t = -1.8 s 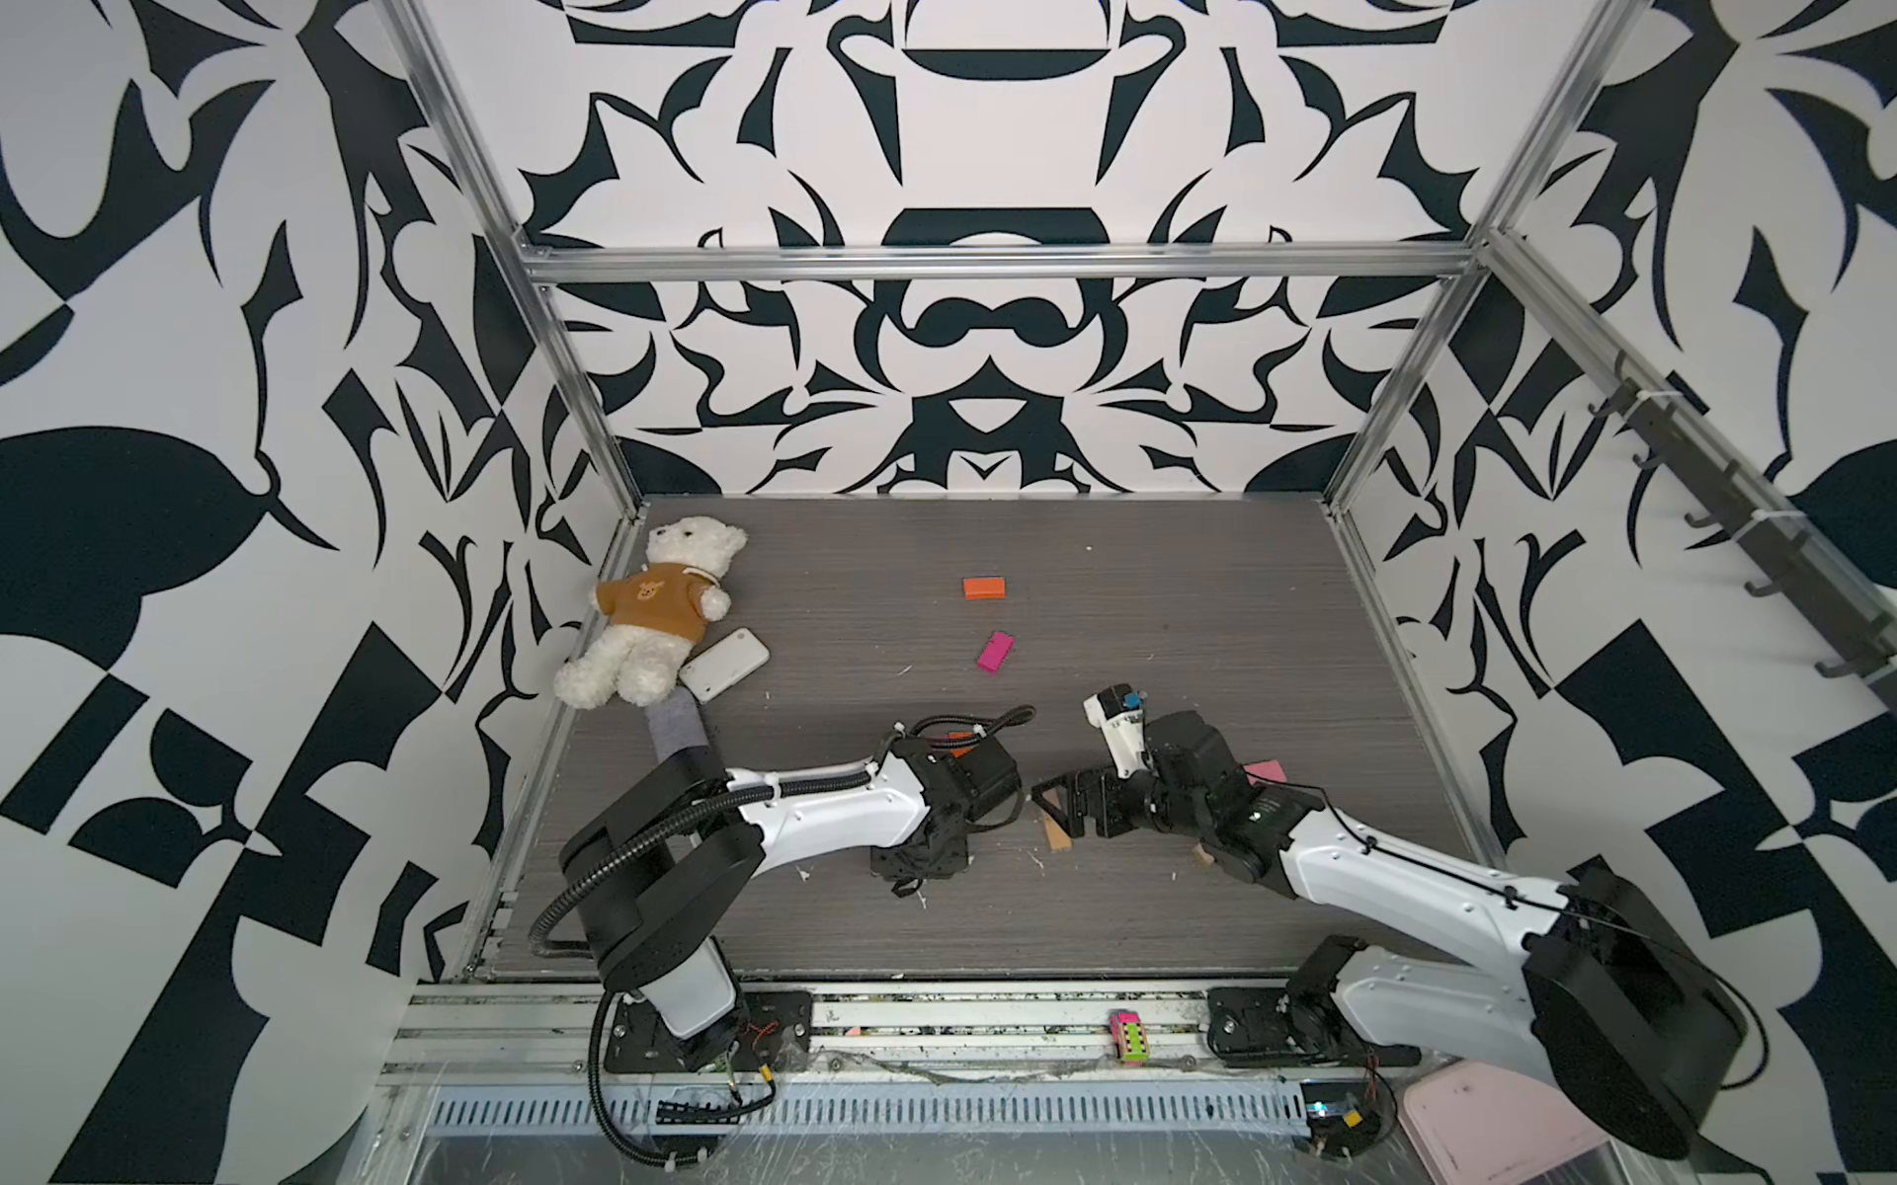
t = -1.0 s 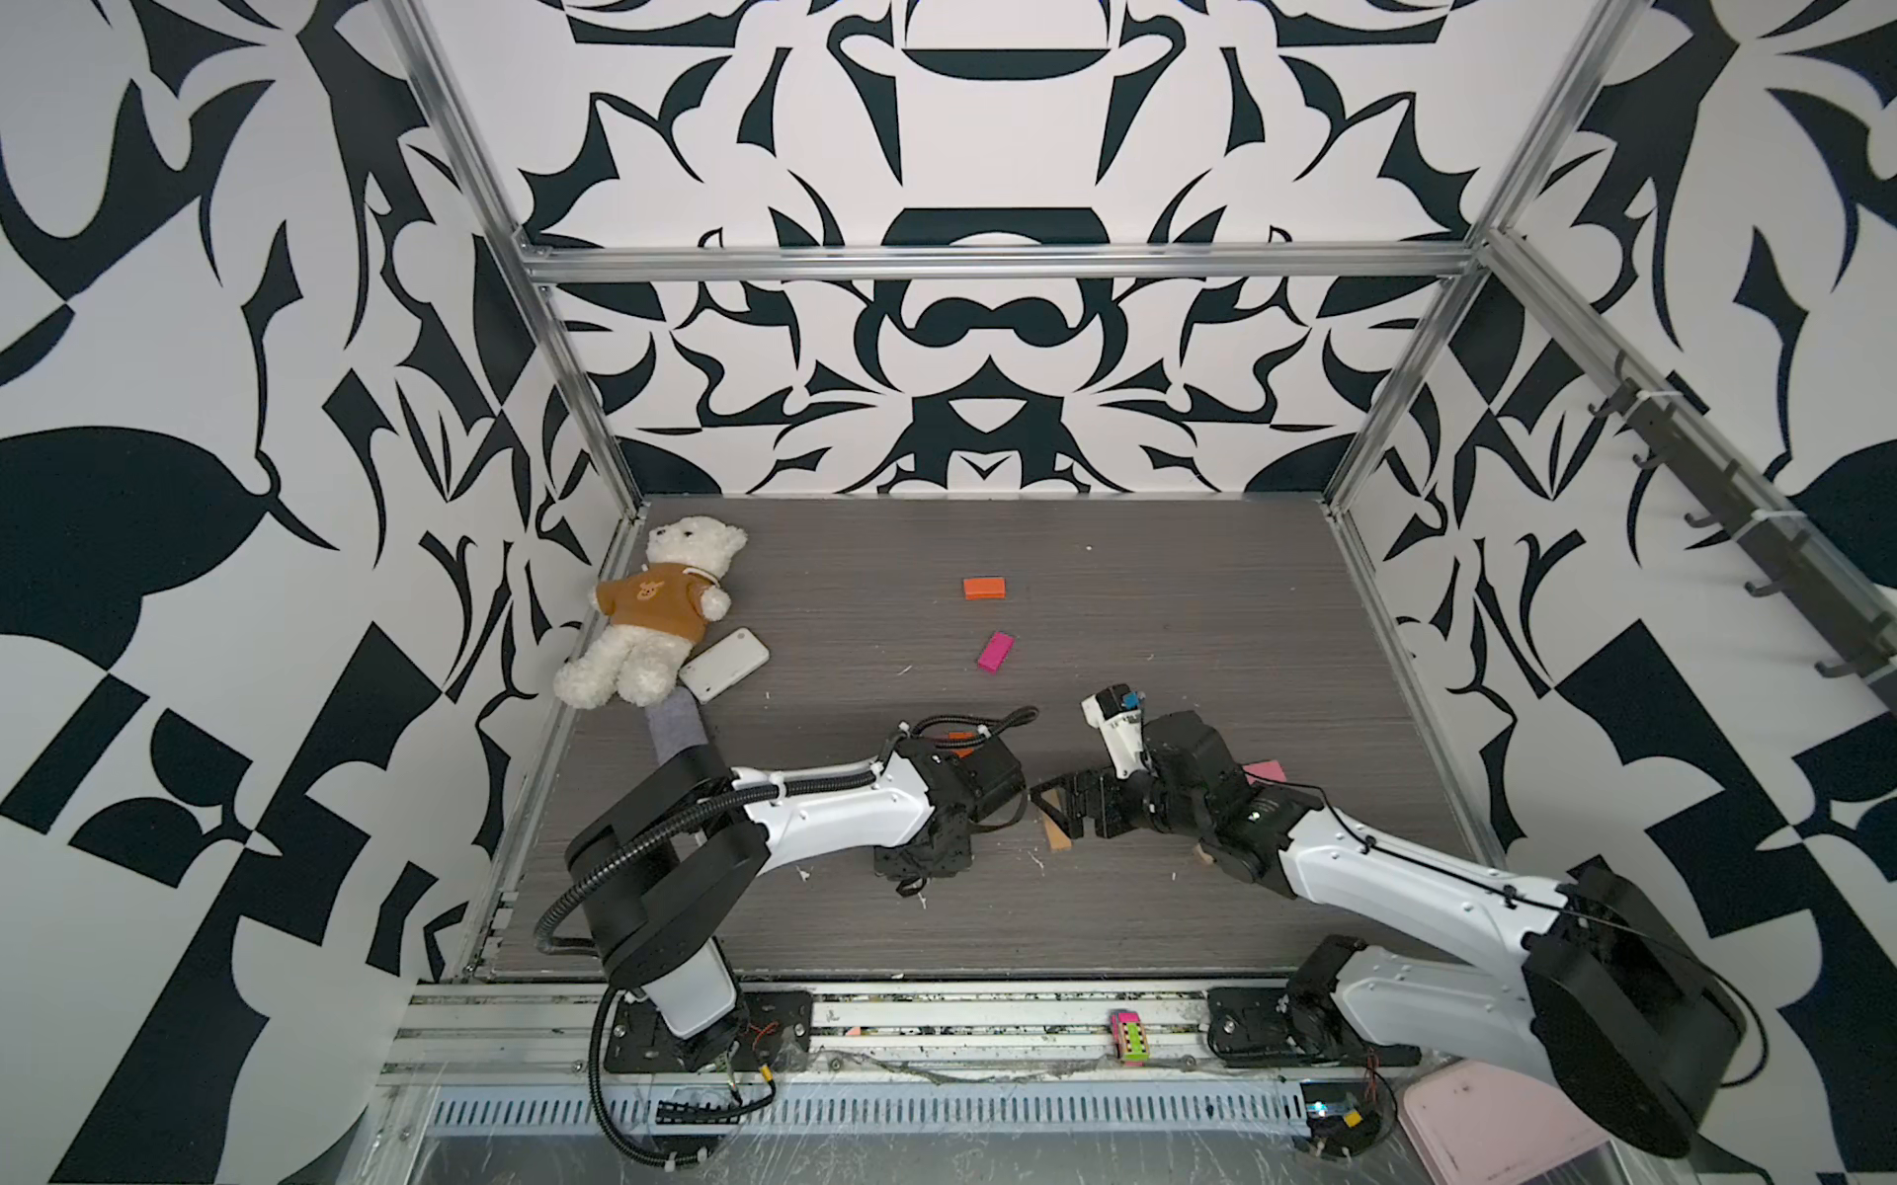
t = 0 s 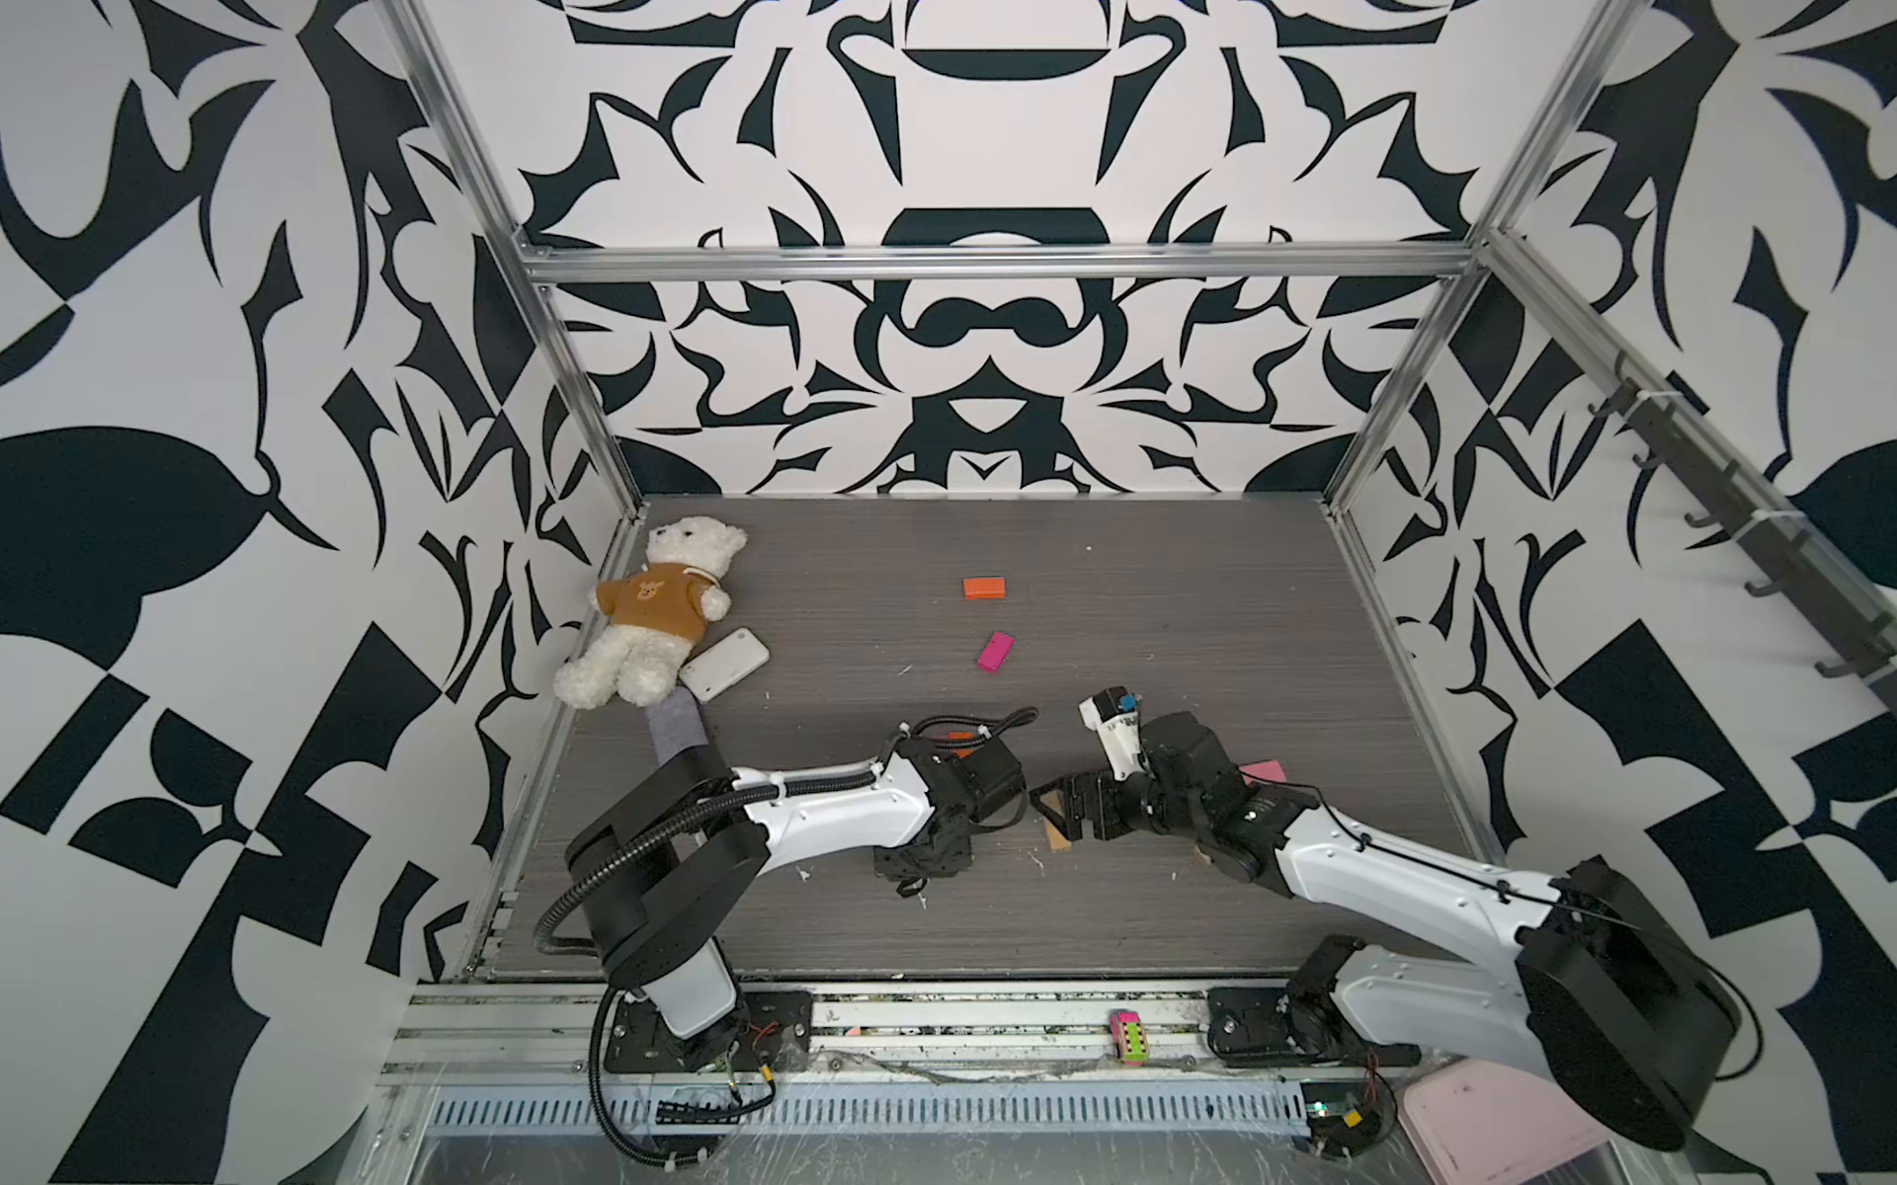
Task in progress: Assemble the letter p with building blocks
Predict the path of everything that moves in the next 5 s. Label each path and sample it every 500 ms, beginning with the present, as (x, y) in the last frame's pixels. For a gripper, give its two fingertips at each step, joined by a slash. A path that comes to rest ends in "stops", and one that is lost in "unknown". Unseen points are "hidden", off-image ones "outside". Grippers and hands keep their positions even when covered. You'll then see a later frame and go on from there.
left gripper: (904, 859)/(937, 859) (904, 859)/(937, 859) (902, 861)/(935, 861) (901, 862)/(934, 862) (901, 862)/(934, 862) (901, 862)/(934, 862) (901, 859)/(937, 859) (901, 862)/(952, 862) (907, 821)/(925, 827) (889, 862)/(895, 874) (895, 912)/(901, 921)
right gripper: (1029, 788)/(1031, 800) (1029, 788)/(1031, 800) (1029, 790)/(1031, 800) (1028, 791)/(1031, 800) (1026, 791)/(1029, 803) (1026, 791)/(1029, 803) (1026, 791)/(1029, 803) (1026, 791)/(1029, 803) (1031, 791)/(1034, 800) (987, 824)/(993, 832) (960, 832)/(966, 841)

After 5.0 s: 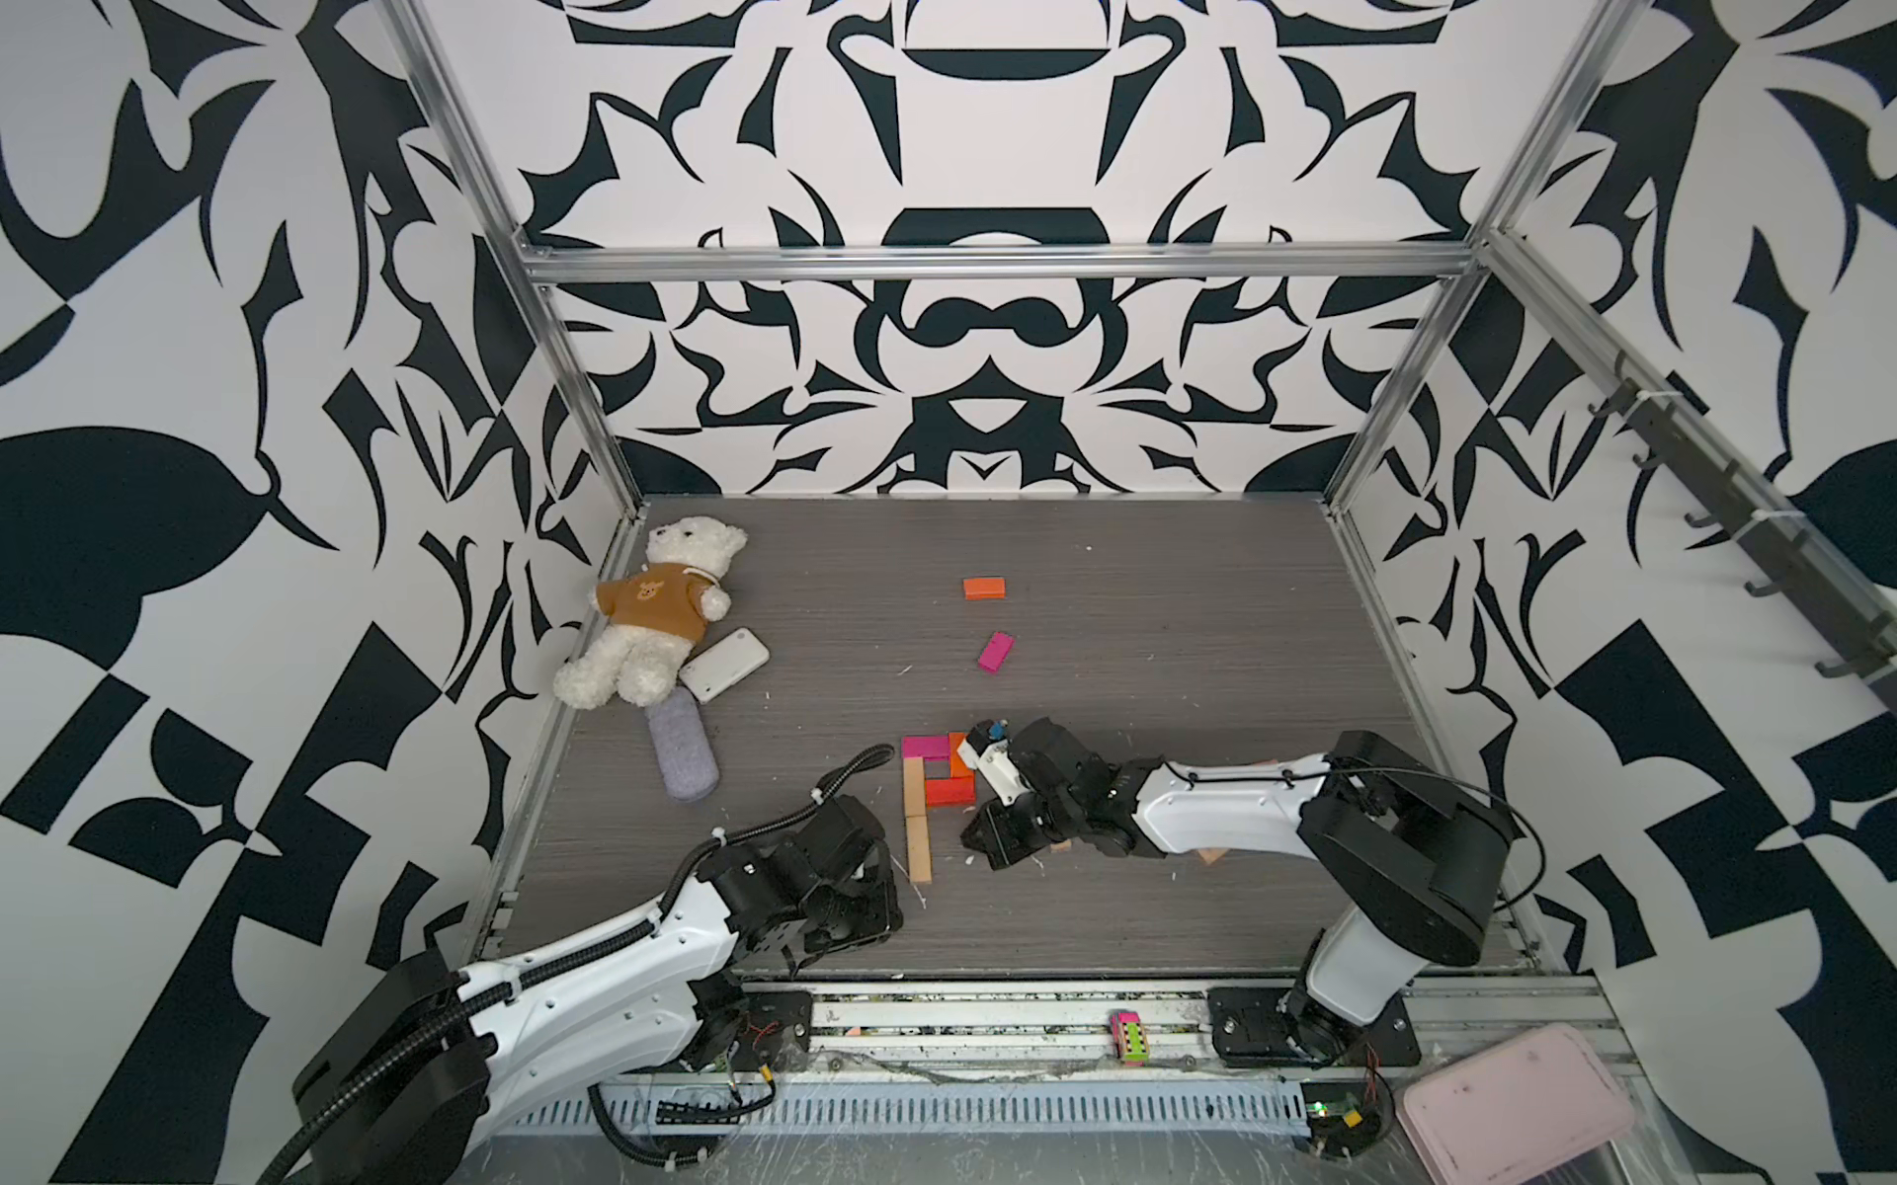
left gripper: (895, 912)/(901, 921) (911, 902)/(916, 911) (913, 897)/(919, 905) (915, 893)/(921, 900) (913, 889)/(919, 898) (912, 888)/(918, 897) (907, 883)/(913, 893) (905, 871)/(910, 882) (912, 801)/(912, 815) (921, 733)/(915, 747) (931, 723)/(928, 735)
right gripper: (960, 832)/(966, 841) (947, 847)/(953, 856) (941, 847)/(947, 856) (934, 845)/(940, 854) (928, 844)/(934, 853) (928, 844)/(934, 853) (930, 839)/(935, 848) (938, 814)/(944, 823) (972, 732)/(977, 742) (1001, 649)/(1004, 661) (981, 619)/(984, 631)

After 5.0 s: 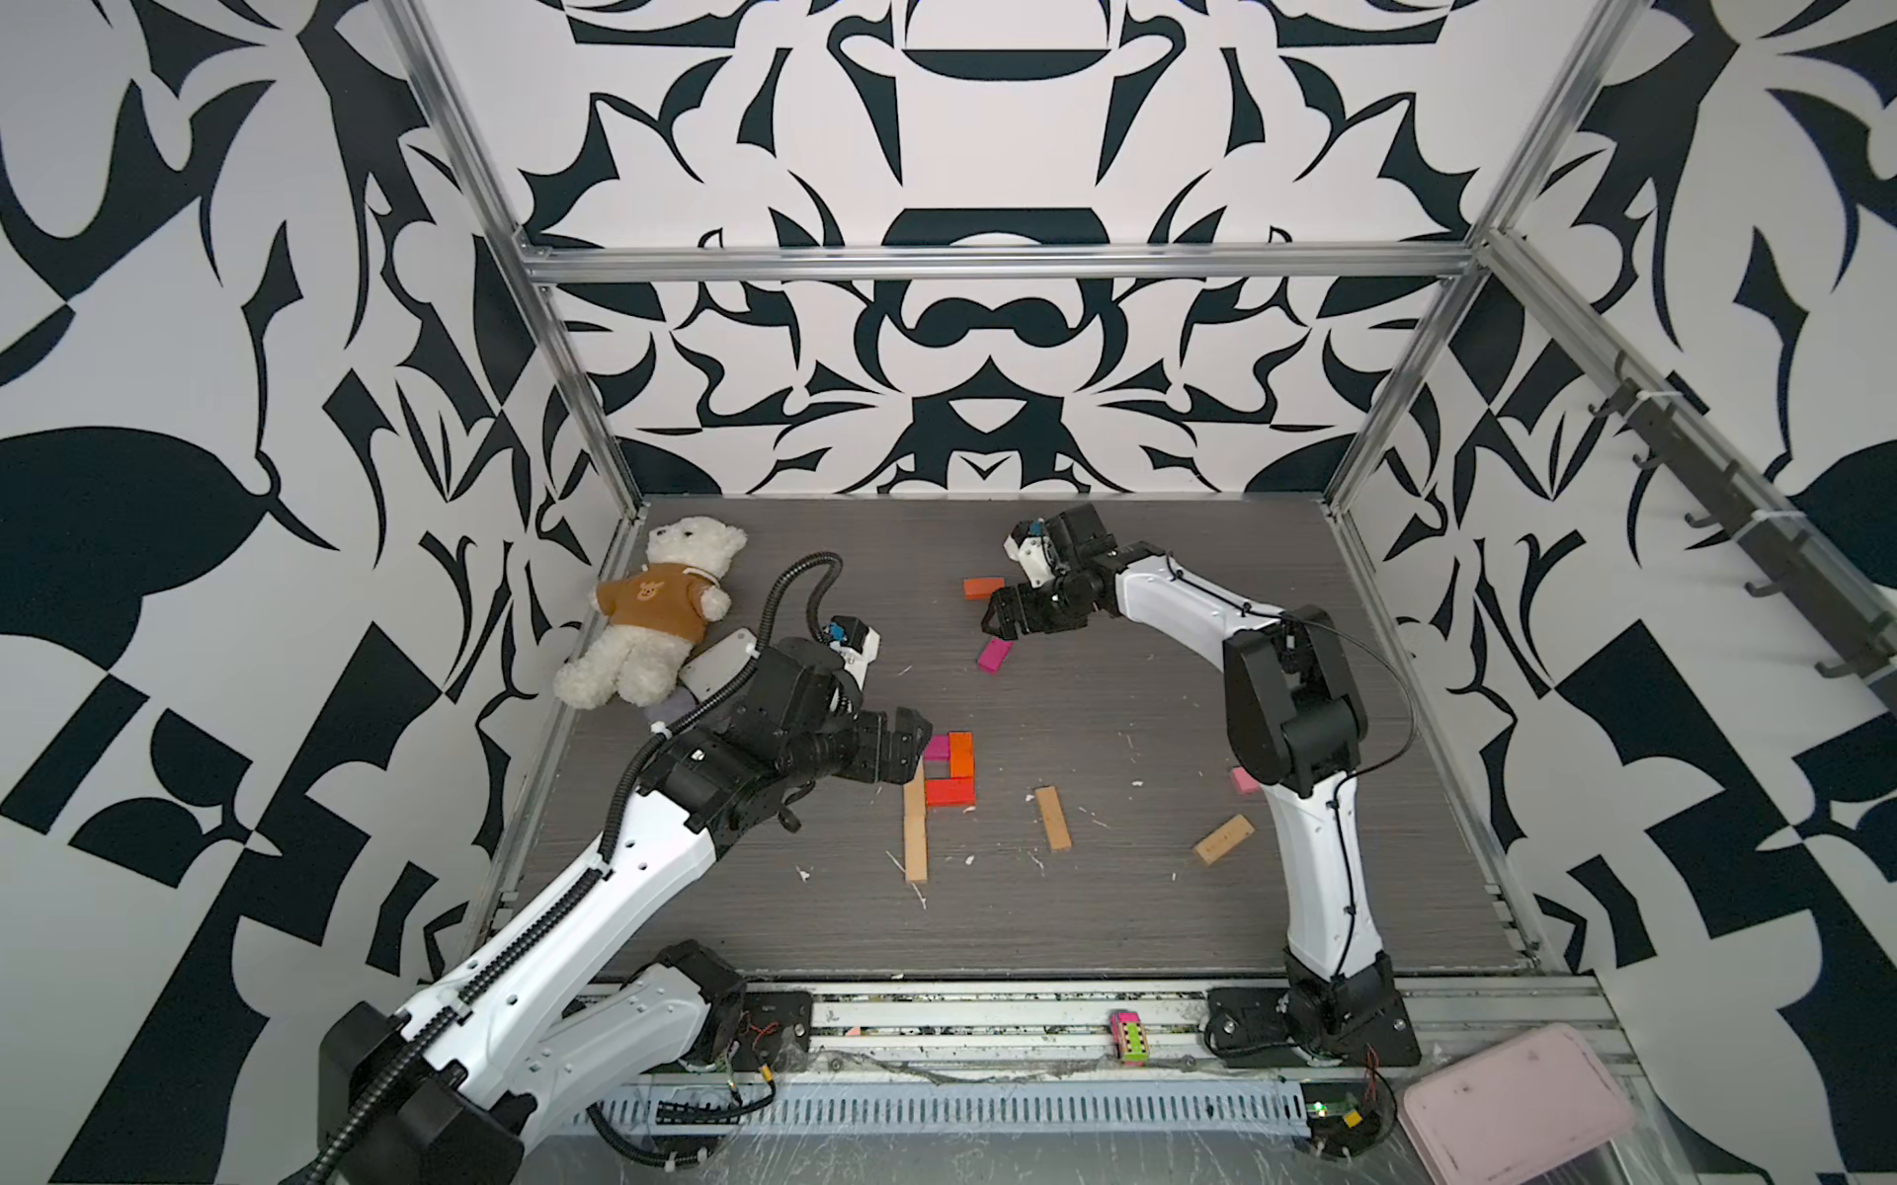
right gripper: (981, 619)/(984, 631) (971, 627)/(977, 638) (965, 648)/(977, 662) (960, 663)/(983, 684) (957, 655)/(976, 683) (965, 651)/(975, 684) (998, 672)/(1004, 705) (1023, 671)/(1027, 705) (1043, 670)/(1046, 705) (1039, 667)/(1042, 706) (1026, 648)/(1030, 692)

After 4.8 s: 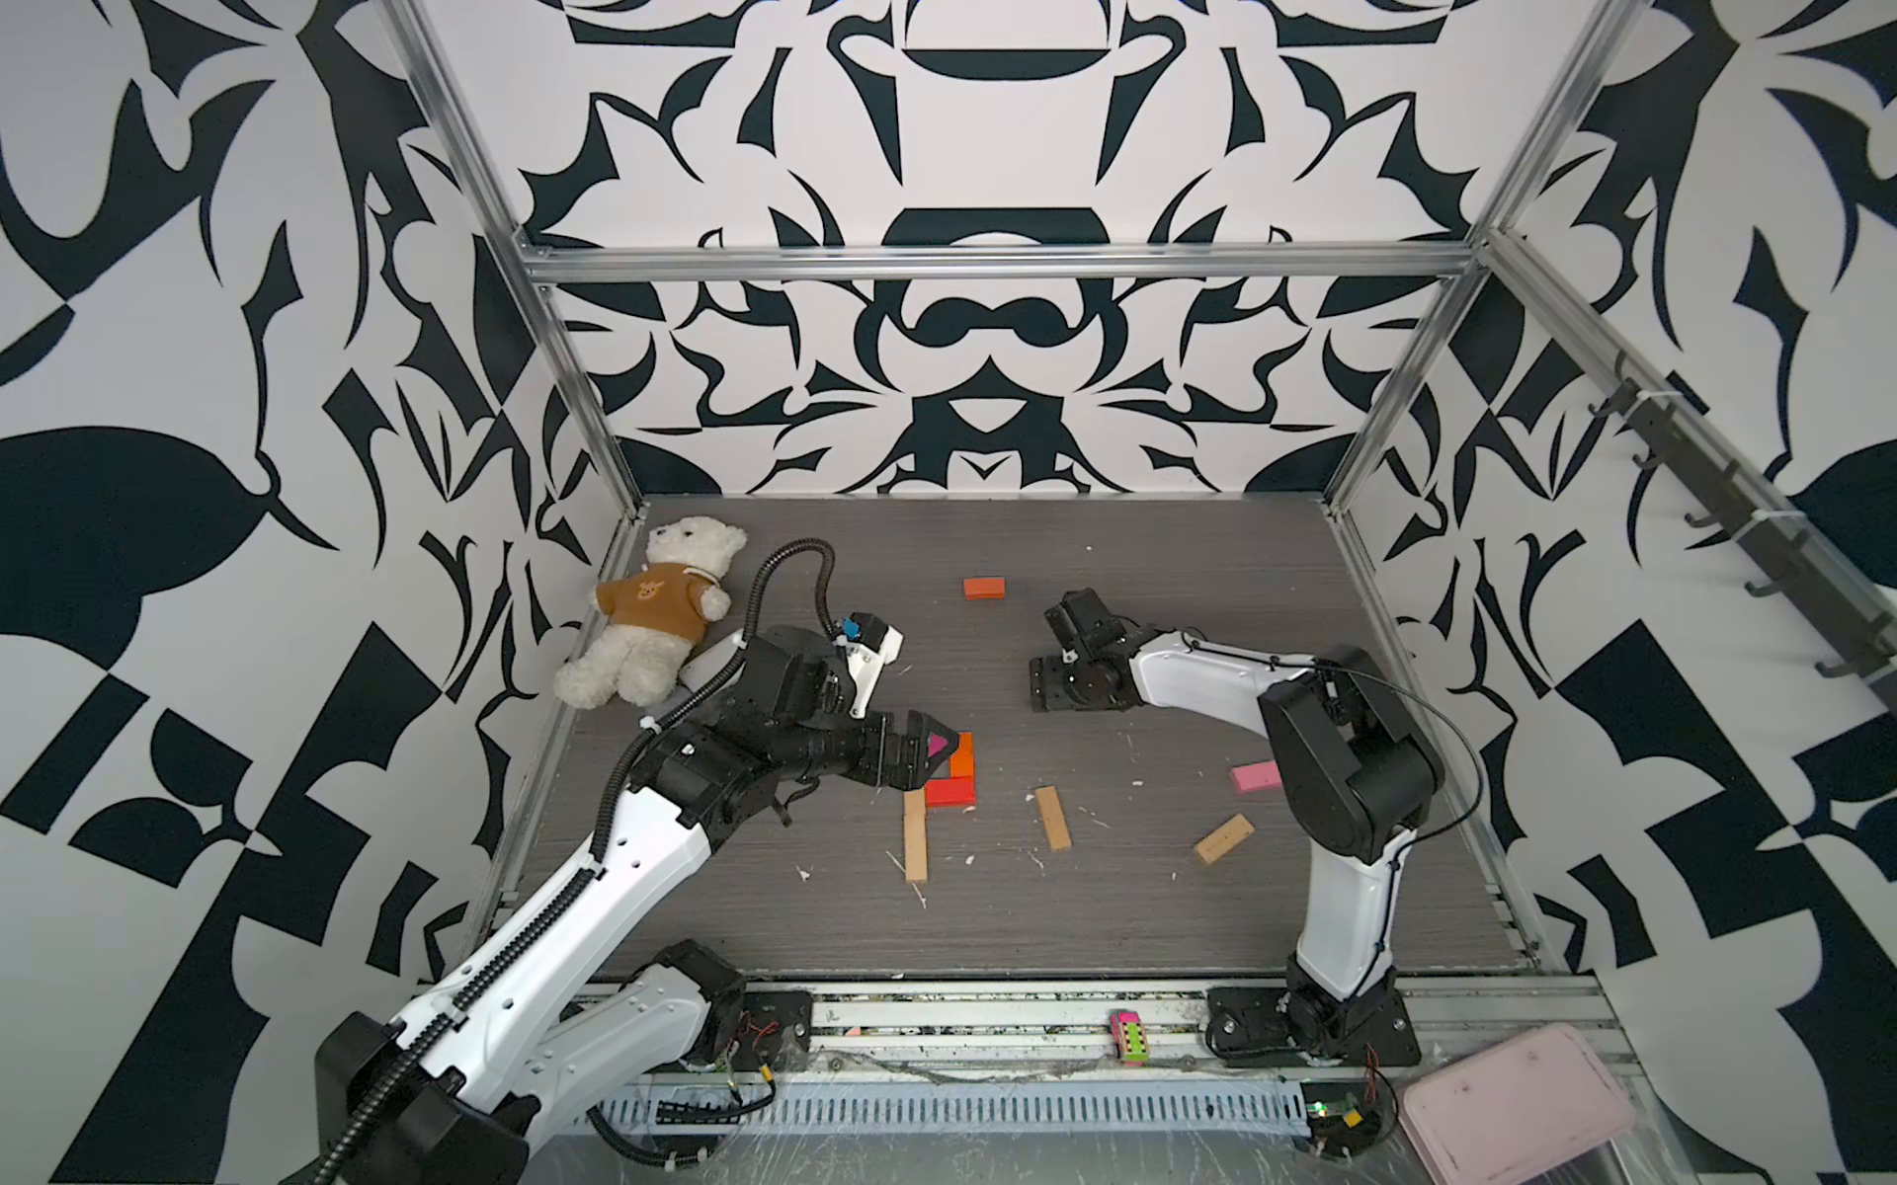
left gripper: (960, 732)/(957, 741) (955, 732)/(952, 741) (950, 731)/(947, 739) (948, 730)/(945, 740) (948, 734)/(947, 746) (951, 737)/(951, 749) (954, 740)/(954, 752) (957, 743)/(954, 755) (972, 772)/(971, 782) (1005, 787)/(1005, 796) (1043, 796)/(1043, 805)
right gripper: (1031, 664)/(1034, 708) (1018, 625)/(1023, 669) (997, 588)/(1001, 632) (970, 566)/(973, 608) (955, 561)/(958, 600) (954, 566)/(957, 601) (961, 573)/(964, 606) (1025, 582)/(1028, 614) (1107, 645)/(1107, 680) (1117, 668)/(1116, 703) (1109, 678)/(1106, 711)

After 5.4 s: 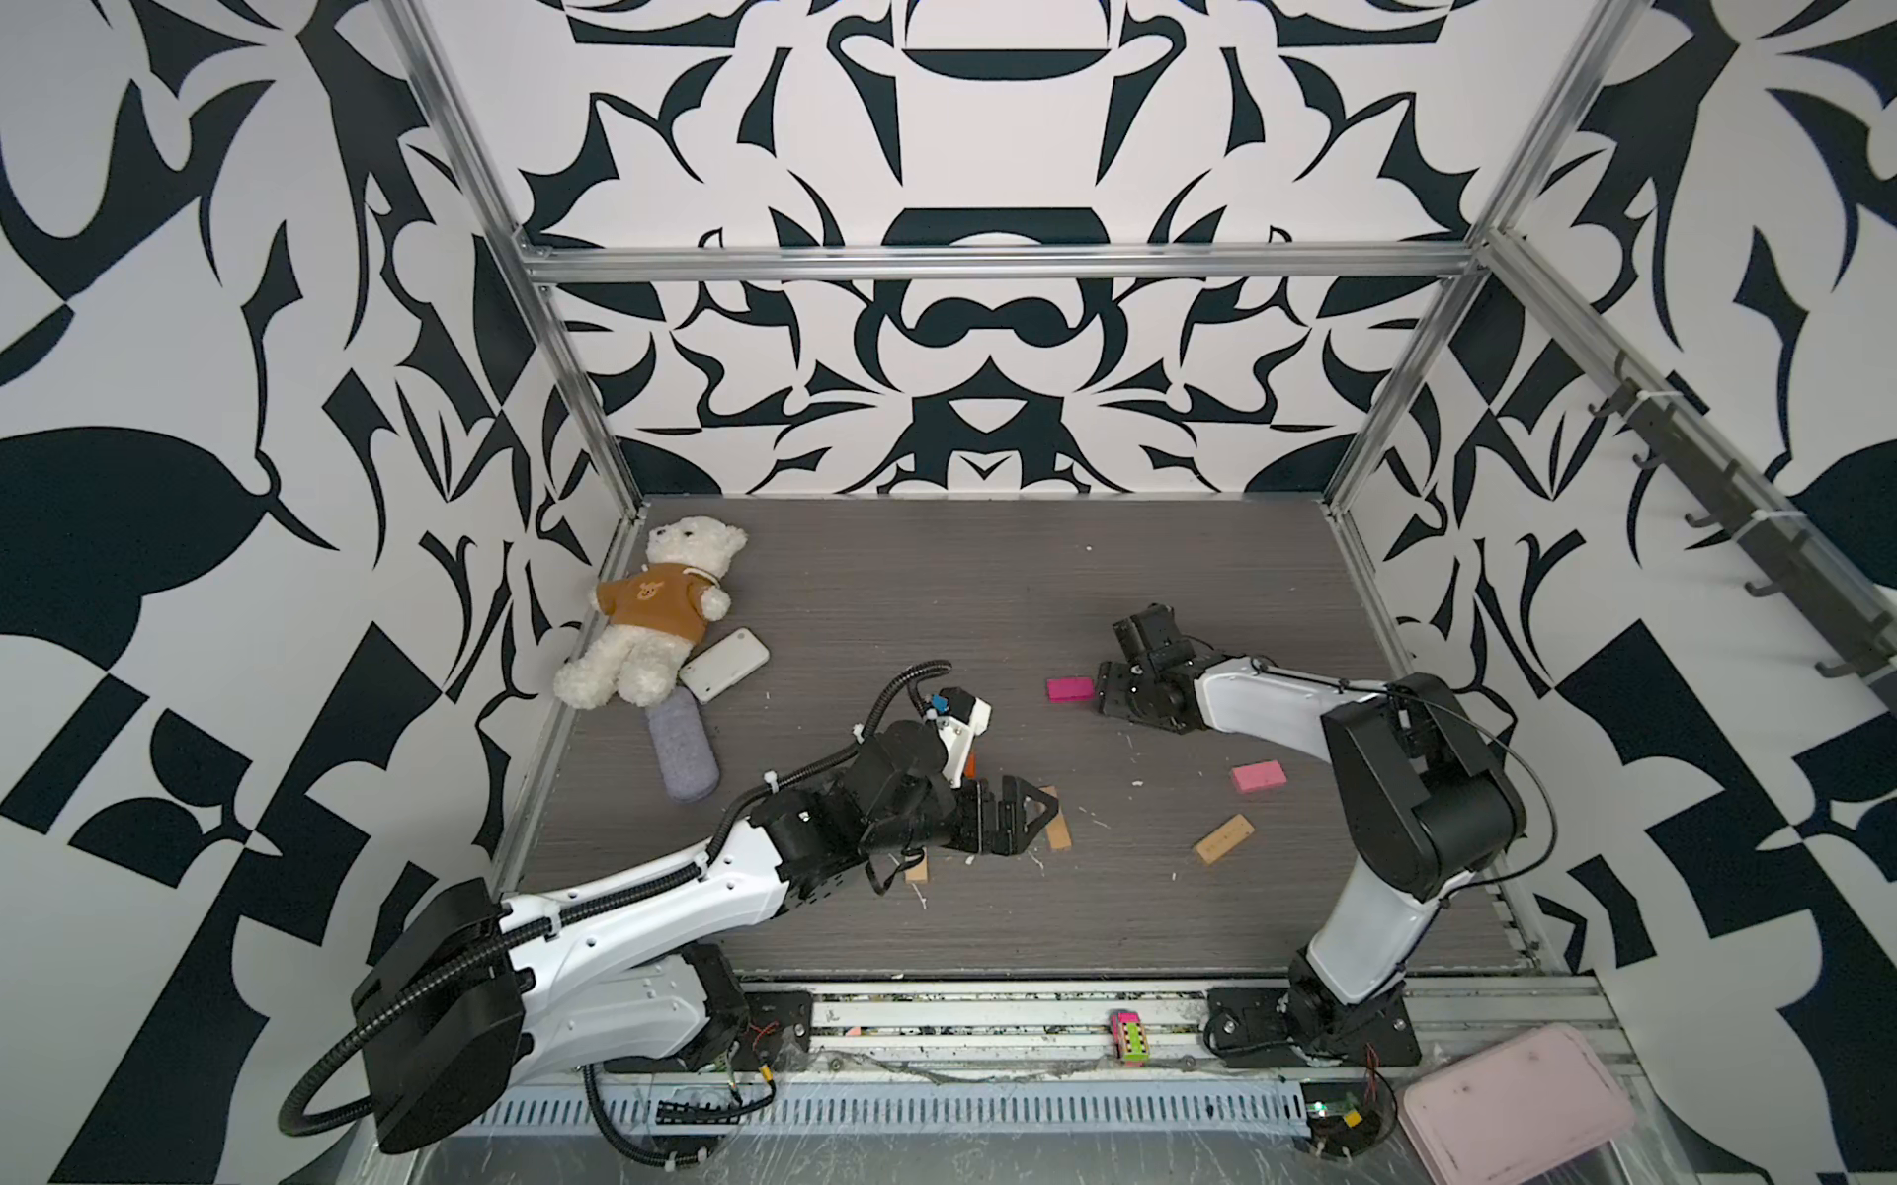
left gripper: (1058, 800)/(1058, 809) (1043, 774)/(1043, 783) (1020, 722)/(1020, 731) stops
right gripper: (1100, 672)/(1094, 711) (1136, 660)/(1128, 696) (1134, 659)/(1128, 686) (1136, 679)/(1130, 705) (1139, 699)/(1134, 726) (1127, 708)/(1125, 741) (1111, 707)/(1112, 748) (1101, 703)/(1105, 745) (1094, 699)/(1100, 740) (1089, 693)/(1095, 734) (1084, 687)/(1090, 728)

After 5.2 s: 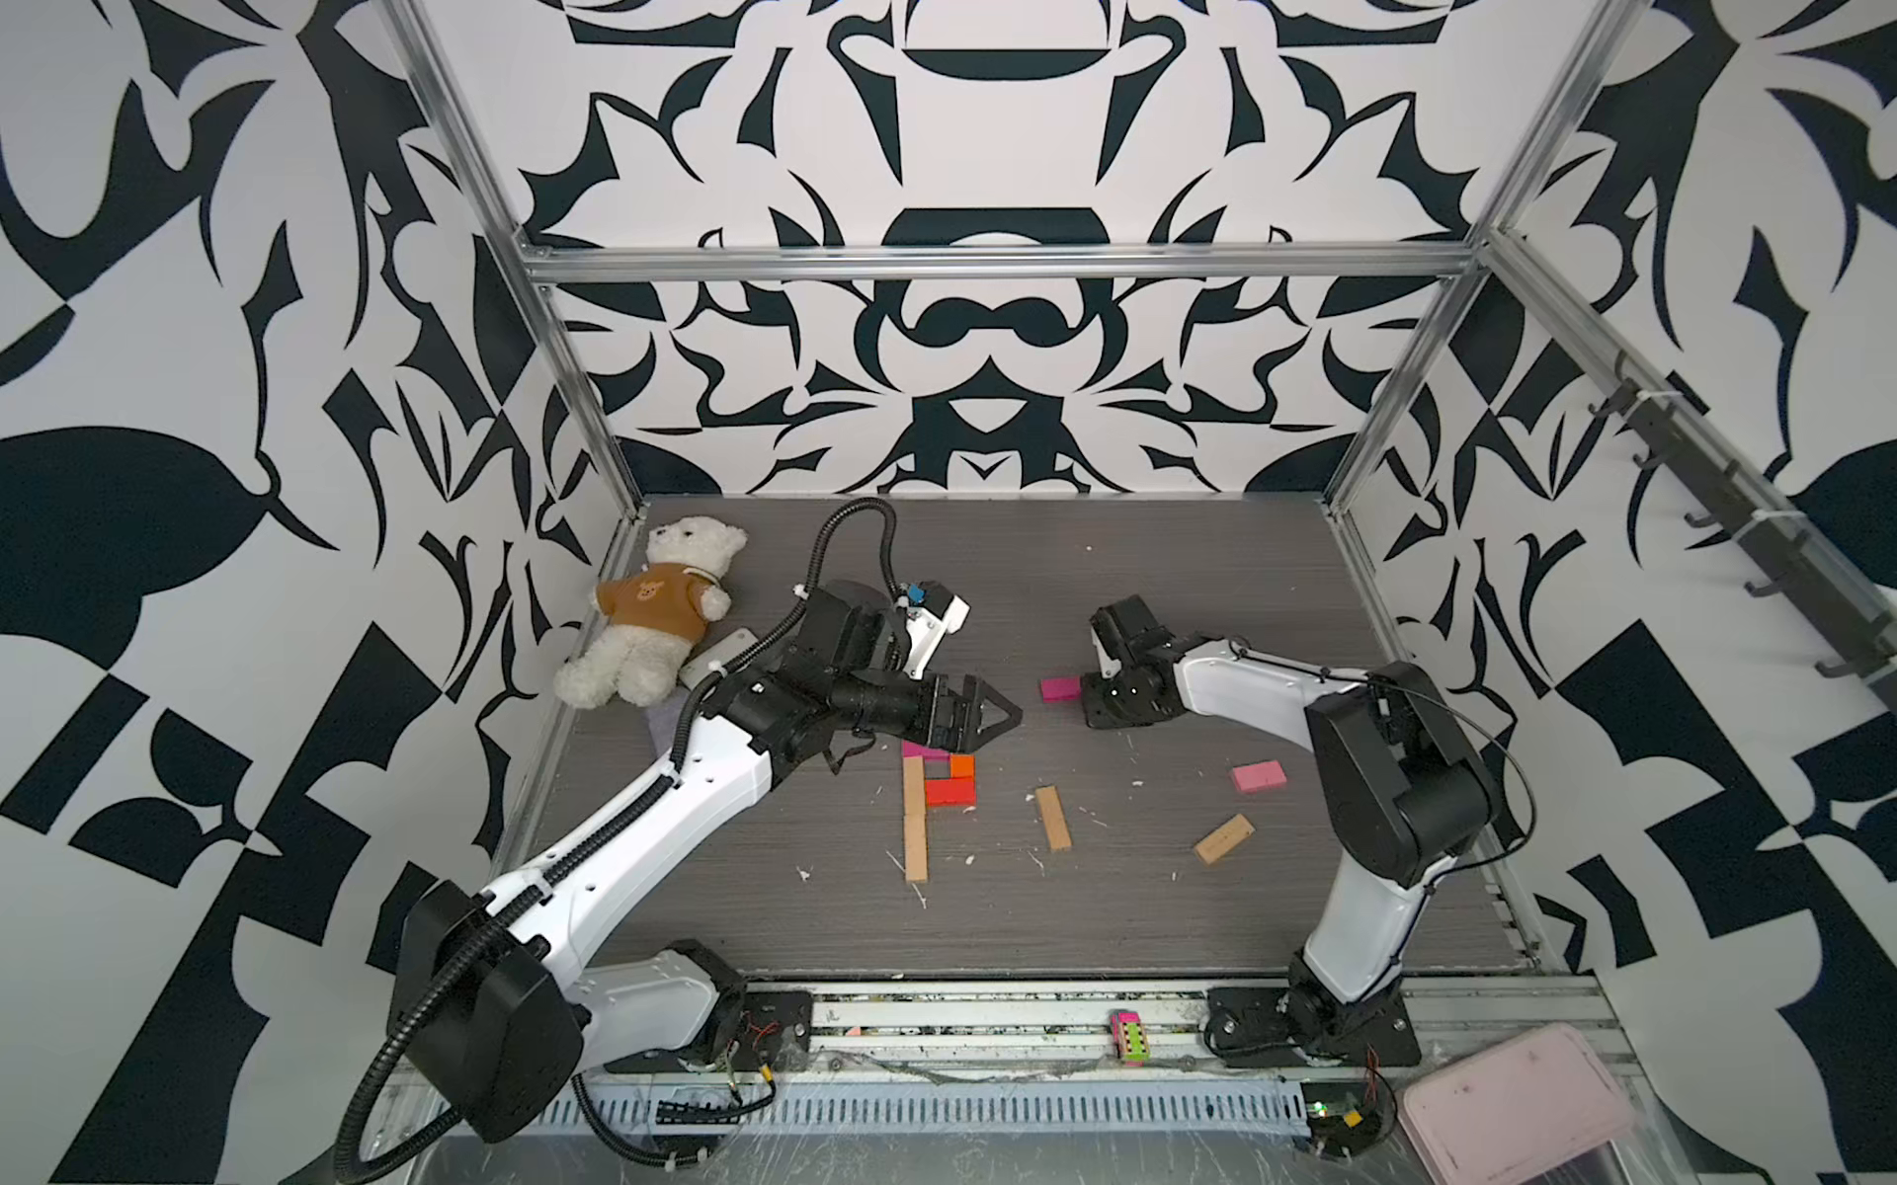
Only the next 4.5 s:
left gripper: (1023, 711)/(1023, 720) (1023, 711)/(1023, 720) (1023, 711)/(1023, 720) (1023, 711)/(1023, 720) (1017, 709)/(1017, 718) (989, 733)/(988, 741) (934, 794)/(931, 803) (922, 798)/(919, 809) (942, 803)/(939, 815) (1002, 827)/(999, 838)
right gripper: (1082, 684)/(1088, 726) (1078, 686)/(1084, 728) (1076, 687)/(1082, 729) (1069, 689)/(1075, 733) (1080, 688)/(1087, 737) (1080, 719)/(1091, 771) (1052, 812)/(1070, 868) (1038, 826)/(1054, 876) (1035, 819)/(1049, 867) (1046, 788)/(1058, 835)

